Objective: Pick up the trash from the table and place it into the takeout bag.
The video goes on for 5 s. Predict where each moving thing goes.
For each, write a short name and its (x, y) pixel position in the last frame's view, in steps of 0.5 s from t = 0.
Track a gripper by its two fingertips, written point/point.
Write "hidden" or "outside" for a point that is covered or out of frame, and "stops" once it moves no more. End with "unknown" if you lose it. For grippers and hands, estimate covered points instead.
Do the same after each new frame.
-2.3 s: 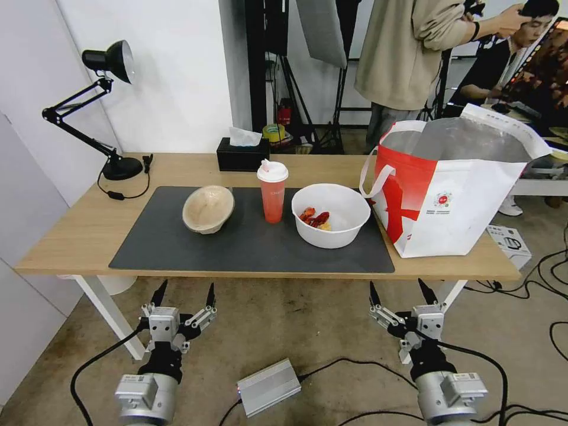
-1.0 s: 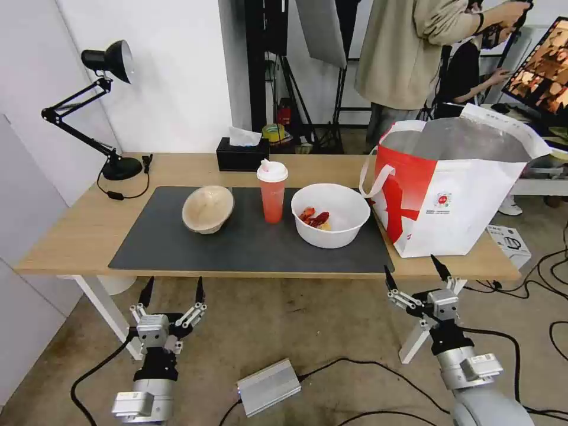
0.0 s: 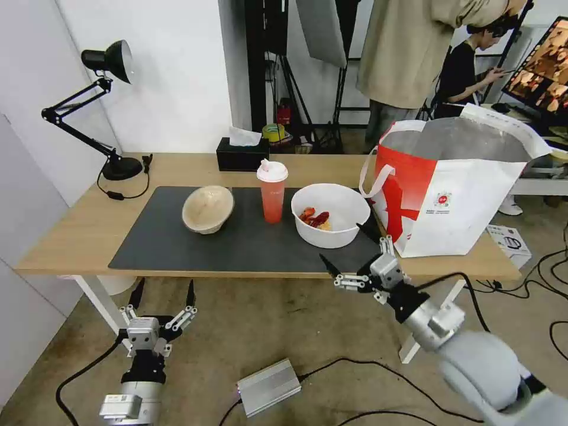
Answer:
robot's left gripper: (143, 282)/(193, 283) (147, 287)/(196, 288) (149, 290)/(197, 290) (147, 293)/(194, 293) (153, 292)/(199, 293) (152, 294)/(198, 295) (150, 299)/(195, 299) (152, 297)/(196, 297) stops
robot's right gripper: (359, 225)/(322, 255) (349, 207)/(318, 239) (342, 211)/(316, 242) (338, 214)/(315, 240) (340, 210)/(318, 235) (334, 207)/(314, 230) (327, 217)/(308, 241) (330, 223)/(311, 247) (326, 226)/(315, 239) (320, 233)/(320, 233) (320, 231)/(320, 231)

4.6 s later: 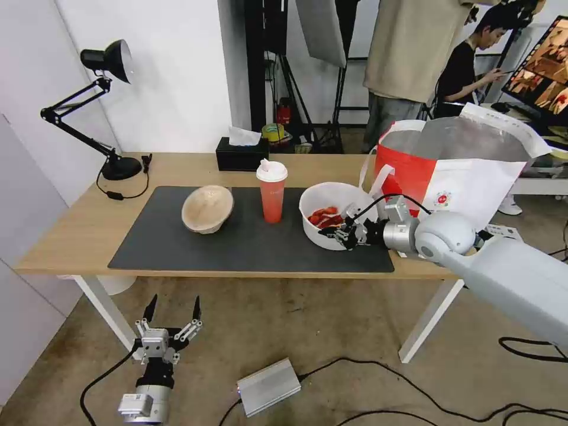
white plastic bowl with food scraps: (338, 216) (339, 217) (338, 217) (337, 219) (334, 222) (328, 223) (325, 219) (329, 202) (345, 175) (376, 141) (413, 119)
robot's left gripper: (155, 298)/(199, 299) (155, 299)/(199, 299) (156, 300)/(200, 300) (156, 300)/(199, 300) (157, 299)/(201, 299) (157, 300)/(201, 300) (157, 300)/(201, 300) (163, 300)/(206, 300) (169, 301)/(211, 302) (175, 300)/(217, 302) (177, 299)/(219, 302)
robot's right gripper: (320, 233)/(320, 233) (320, 231)/(320, 231) (320, 228)/(320, 228) (319, 227)/(319, 227) (320, 222)/(320, 222) (315, 223)/(315, 223) (314, 221)/(314, 221) (316, 211)/(316, 212) (335, 183)/(335, 184) (369, 147)/(369, 147) (400, 126)/(400, 126)

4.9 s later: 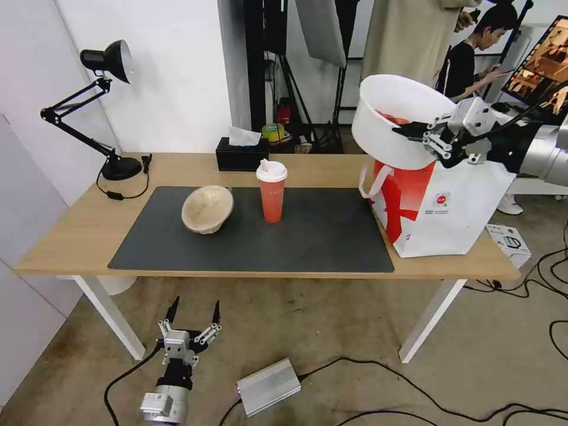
white plastic bowl with food scraps: (405, 122) (444, 105) (466, 100) (475, 103) (475, 109) (476, 116) (475, 116) (467, 119) (455, 166) (453, 182) (453, 182)
red and white takeout bag: (448, 182) (448, 182) (448, 182) (450, 182) (454, 182) (458, 182) stops
robot's right gripper: (395, 129)/(395, 129) (434, 109)/(434, 110) (454, 102)/(454, 103) (465, 109)/(465, 109) (461, 117)/(461, 118) (454, 124)/(454, 124) (454, 123)/(454, 123) (449, 123)/(447, 124) (457, 109)/(440, 129) (460, 103)/(431, 136) (461, 95)/(431, 129)

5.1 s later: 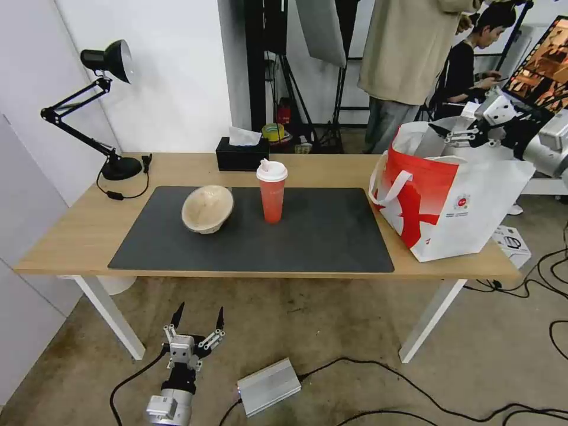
robot's left gripper: (183, 306)/(223, 309) (173, 302)/(215, 306) (148, 288)/(195, 292) (137, 271)/(188, 278) (148, 262)/(199, 270) (150, 263)/(201, 271) (151, 262)/(202, 270) (149, 262)/(200, 270) stops
robot's right gripper: (463, 91)/(431, 125) (469, 69)/(429, 107) (498, 48)/(438, 87) (481, 85)/(423, 112) (450, 151)/(398, 174) (438, 178)/(386, 203) (432, 205)/(381, 227) (422, 224)/(372, 247) (413, 238)/(365, 260) (406, 248)/(360, 269) (403, 249)/(358, 270)

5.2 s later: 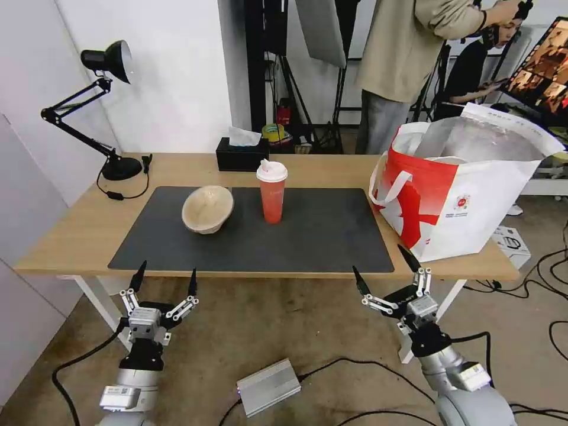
robot's left gripper: (144, 265)/(195, 271) (138, 270)/(191, 275) (139, 269)/(193, 275) (132, 272)/(186, 275) (124, 272)/(180, 275) (119, 272)/(175, 274) stops
robot's right gripper: (399, 246)/(354, 267) (367, 228)/(327, 250) (347, 214)/(312, 237) (325, 199)/(293, 222) (317, 196)/(288, 217) (308, 190)/(279, 210) (300, 191)/(273, 210) (291, 195)/(264, 214) stops

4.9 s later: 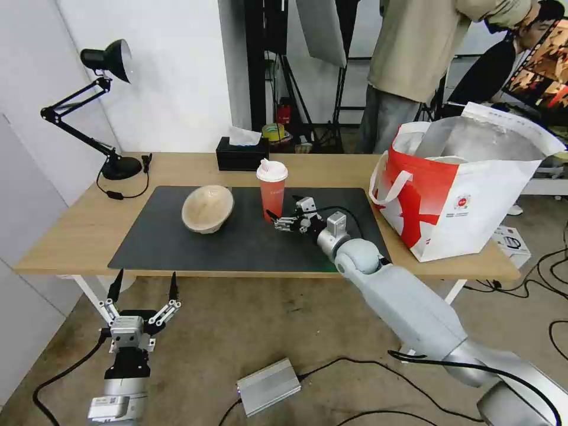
red drink cup with white lid: (272, 192) (272, 192) (272, 192) (272, 192) (272, 192) (273, 192) (274, 193) (274, 193) (276, 189) (285, 172) (288, 156)
robot's right gripper: (293, 197)/(267, 211) (291, 197)/(266, 211) (288, 198)/(263, 212) (287, 198)/(262, 211) (280, 196)/(255, 209) (279, 198)/(259, 208) (271, 202)/(264, 206) (270, 203)/(267, 204) (271, 197)/(269, 198) (279, 182)/(277, 183) (284, 162)/(281, 164)

